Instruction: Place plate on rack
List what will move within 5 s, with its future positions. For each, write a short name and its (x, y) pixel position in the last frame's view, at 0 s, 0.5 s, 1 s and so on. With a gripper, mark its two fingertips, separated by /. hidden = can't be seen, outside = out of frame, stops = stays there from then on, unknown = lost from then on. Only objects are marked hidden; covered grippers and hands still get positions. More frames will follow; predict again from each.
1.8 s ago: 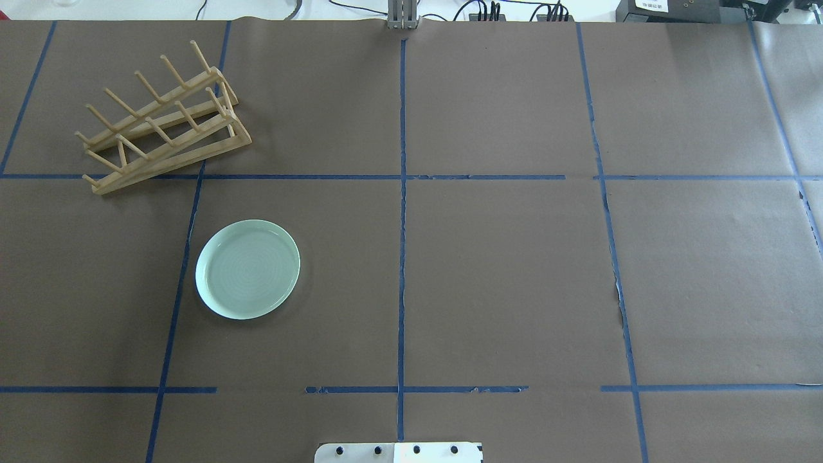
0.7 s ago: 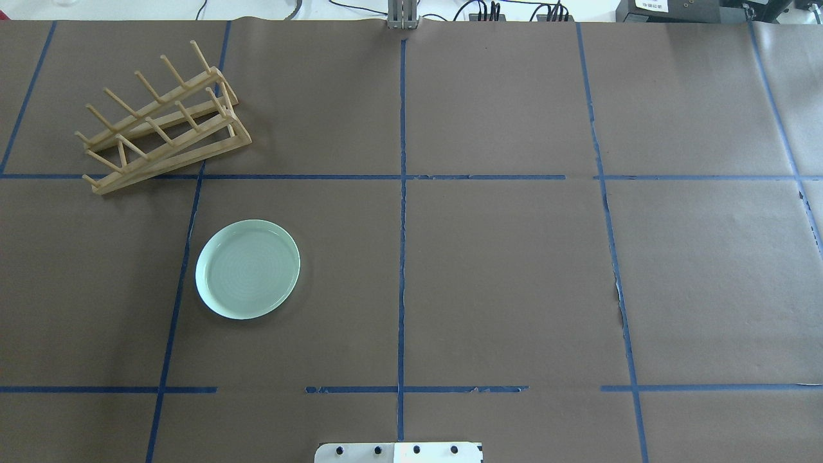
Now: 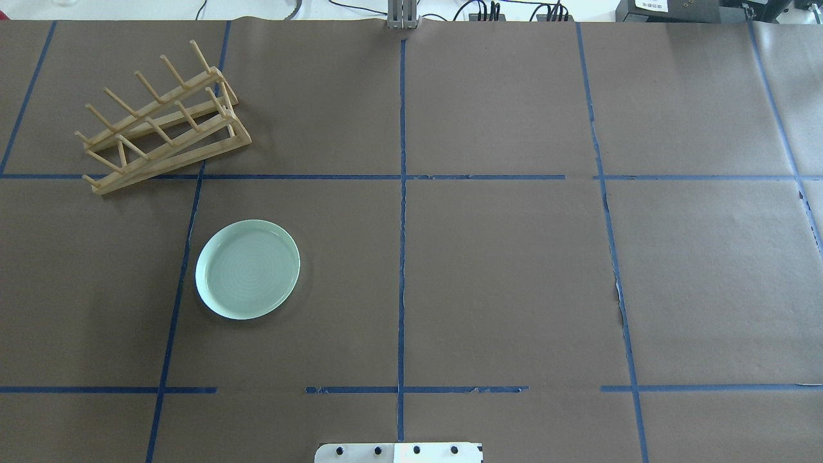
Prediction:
pale green plate: (248, 269) (248, 269) (248, 269) (248, 269) (248, 269) (247, 269) (244, 258) (229, 178) (191, 89) (168, 50) (160, 39)
robot's left gripper: outside (95, 183)/(143, 164) (220, 216)/(268, 202) (258, 244)/(304, 231) (266, 254)/(306, 243) (275, 263)/(304, 254) (292, 255)/(293, 254) (273, 152)/(274, 152) (208, 40)/(209, 39) (170, 7)/(170, 7) (148, 9)/(148, 8)

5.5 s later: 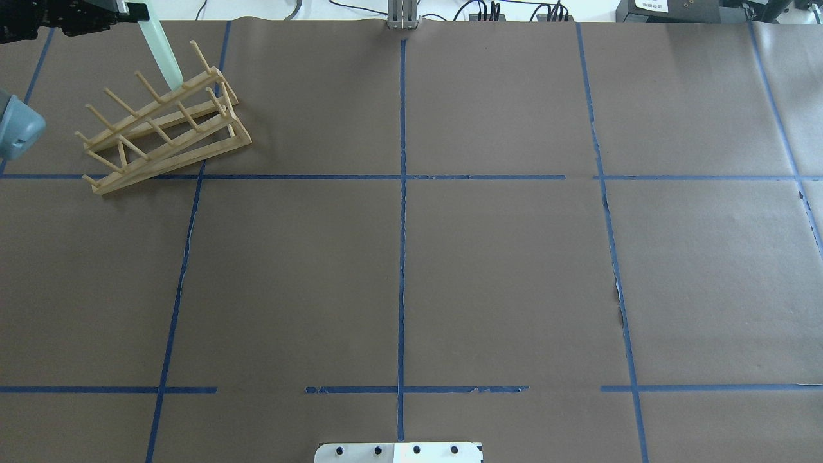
pale green plate: (158, 40) (163, 37) (169, 34) (177, 41) (183, 49) (182, 56) (186, 68) stops
robot's left gripper: (147, 14)/(147, 13) (154, 12)/(154, 11) (160, 9)/(160, 8) (172, 22)/(172, 21) (184, 37)/(184, 37) (183, 47)/(184, 47) (184, 53)/(185, 52) (169, 57)/(185, 44) (104, 31)/(124, 13) outside outside

